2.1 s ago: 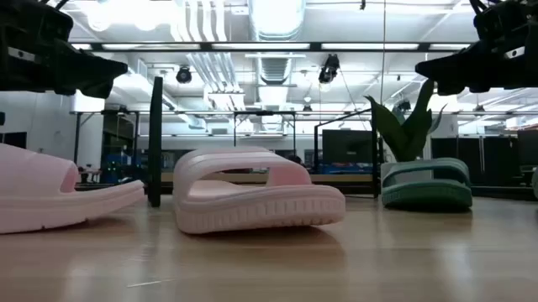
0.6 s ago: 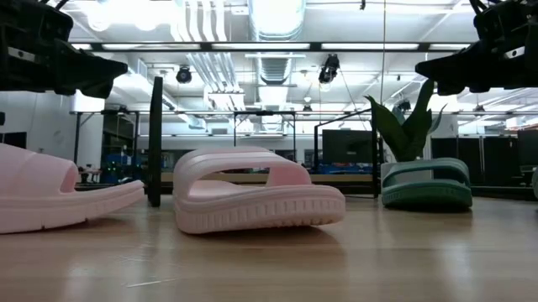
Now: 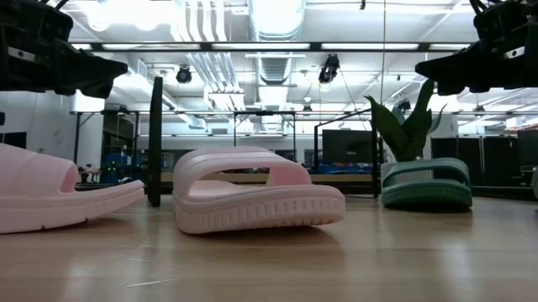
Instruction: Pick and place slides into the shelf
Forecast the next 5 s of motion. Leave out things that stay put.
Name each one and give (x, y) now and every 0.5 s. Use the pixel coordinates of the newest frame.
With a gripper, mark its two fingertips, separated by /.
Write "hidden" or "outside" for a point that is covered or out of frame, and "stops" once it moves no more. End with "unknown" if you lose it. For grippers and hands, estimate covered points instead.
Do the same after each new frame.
robot's left gripper: (121, 71)/(121, 71) (121, 71)/(121, 71) (121, 71)/(121, 71) (121, 71)/(121, 71) (121, 71)/(121, 71) (121, 71)/(121, 71) (122, 28)/(121, 28) outside outside stops
robot's right gripper: (416, 68)/(416, 69) (416, 68)/(416, 69) (416, 68)/(416, 69) (416, 68)/(416, 69) (416, 68)/(416, 68) (416, 68)/(416, 68) (421, 29)/(421, 30) outside outside/(376, 7) (404, 58)/(394, 59) (412, 134)/(404, 123)

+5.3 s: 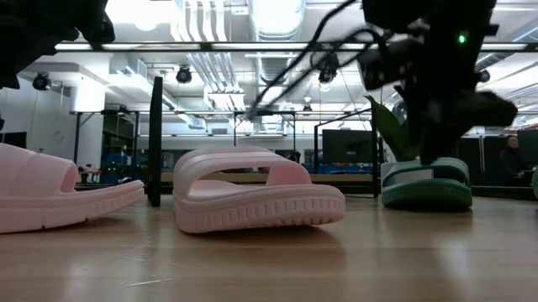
dark green slide sandal: (426, 185) (430, 185) (430, 184) (424, 154) (419, 124) (401, 79) (321, 66) (265, 68) (243, 90) (222, 112) (214, 128)
robot's right gripper: (423, 164)/(413, 147) (431, 177)/(420, 154) (427, 175)/(421, 158) (440, 157)/(440, 156) (425, 118)/(425, 117) (396, 45)/(396, 44) outside (257, 35)/(257, 35) (243, 61)/(243, 61) (230, 85)/(230, 85) (215, 111)/(215, 111)

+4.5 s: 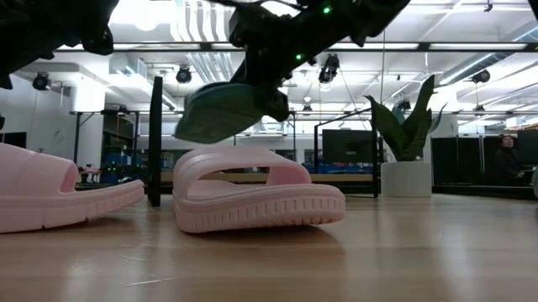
dark green slide sandal: (222, 112) (214, 128) (206, 144) (203, 149) (201, 150) (199, 152) (197, 154) stops
robot's right gripper: (230, 85)/(230, 85) (215, 111)/(215, 111) (207, 119)/(207, 119) (208, 125)/(208, 118) (203, 126)/(207, 110) (206, 126)/(211, 112) (195, 119)/(200, 108) (237, 68)/(240, 63) (344, 40)/(344, 43) outside/(417, 9) outside

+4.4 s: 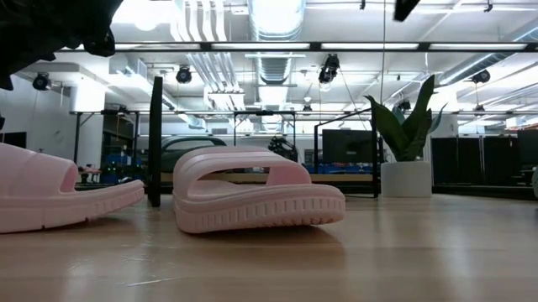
robot's left gripper: outside (123, 2)/outside (124, 3)/outside (124, 3)/outside (125, 5)/(115, 0) (126, 7)/(116, 3) (128, 9)/(118, 5) stops
robot's right gripper: (412, 5)/(401, 19) outside outside outside outside outside/(533, 130) outside outside outside outside outside

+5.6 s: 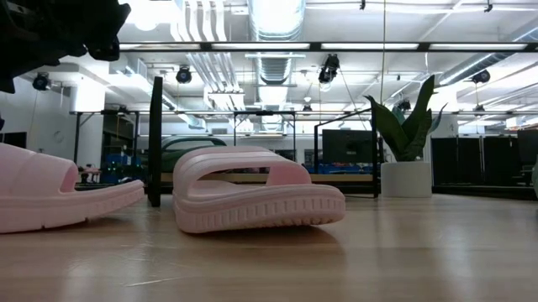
dark green slide sandal: (535, 179) (532, 178) (529, 174) (528, 169) stops
robot's right gripper: outside outside outside outside outside outside outside outside (520, 99)/(500, 99) outside outside

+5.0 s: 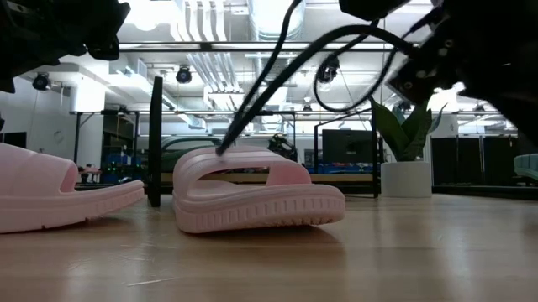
dark green slide sandal: (528, 169) (528, 169) (528, 169) (526, 168) (520, 167) (515, 166) (505, 166) (513, 168) (516, 179) stops
robot's right gripper: outside outside outside outside outside outside outside outside outside (481, 185)/(479, 171) outside

